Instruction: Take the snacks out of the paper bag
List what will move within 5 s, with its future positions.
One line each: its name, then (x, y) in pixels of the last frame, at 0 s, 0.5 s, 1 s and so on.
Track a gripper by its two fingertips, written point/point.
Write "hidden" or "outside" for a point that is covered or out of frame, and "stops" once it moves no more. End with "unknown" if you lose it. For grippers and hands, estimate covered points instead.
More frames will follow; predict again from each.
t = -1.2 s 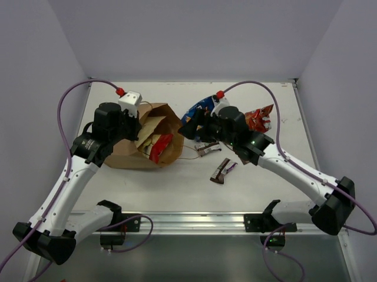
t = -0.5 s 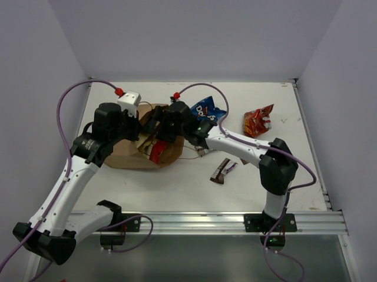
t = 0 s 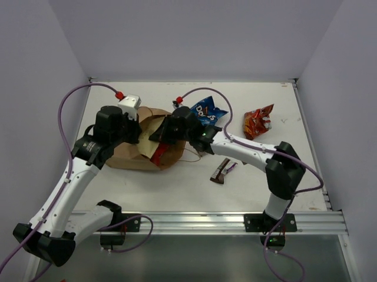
brown paper bag: (144, 140) (135, 136) (132, 137) (133, 139) (136, 140) (137, 140) (137, 140) (137, 141) (136, 142) (134, 142) (129, 139)
cream and orange chip bag: (146, 136) (188, 139) (216, 84) (219, 92) (221, 94) (225, 97) stops
red and white Chuba chip bag: (148, 149) (139, 144) (137, 144) (140, 145) (142, 147) (144, 147) (144, 148) (143, 149) (143, 149) (164, 134) (214, 107)
robot's left gripper: (141, 130)/(141, 130) (134, 130)/(134, 130) (135, 130)/(135, 130) (138, 132)/(138, 132) (140, 131)/(140, 131) (140, 131)/(140, 131) (140, 131)/(140, 131) (141, 132)/(141, 132) (141, 132)/(141, 132) (136, 132)/(136, 132) (133, 132)/(133, 132)
robot's right gripper: (150, 137)/(151, 138) (187, 120)/(188, 120) (227, 54)/(227, 54) (230, 96)/(234, 99) (239, 82)/(250, 88) (227, 96)/(244, 102) (168, 141)/(182, 145) (150, 145)/(165, 152) (152, 151)/(154, 152) (164, 136)/(165, 136) (232, 104)/(232, 104)

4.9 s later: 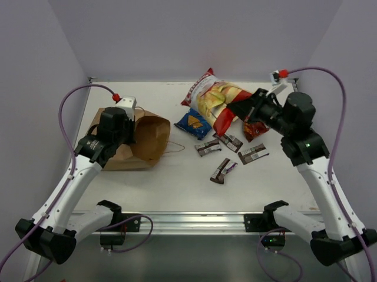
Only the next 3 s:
brown paper bag: (130, 140) (125, 135) (145, 100) (129, 86) stops
red and white Chuba chip bag: (214, 100) (207, 152) (184, 190) stops
robot's left gripper: (133, 132)/(133, 132) (127, 122)/(127, 122) (126, 89)/(126, 89) (112, 78)/(112, 78) (94, 78)/(111, 67) (77, 80)/(99, 71) (71, 116)/(100, 114)
robot's right gripper: (228, 105)/(228, 105) (219, 151)/(219, 151) (211, 163)/(227, 162) (228, 148)/(247, 146) (230, 149)/(250, 146) (256, 127)/(281, 126) (317, 137)/(349, 139)

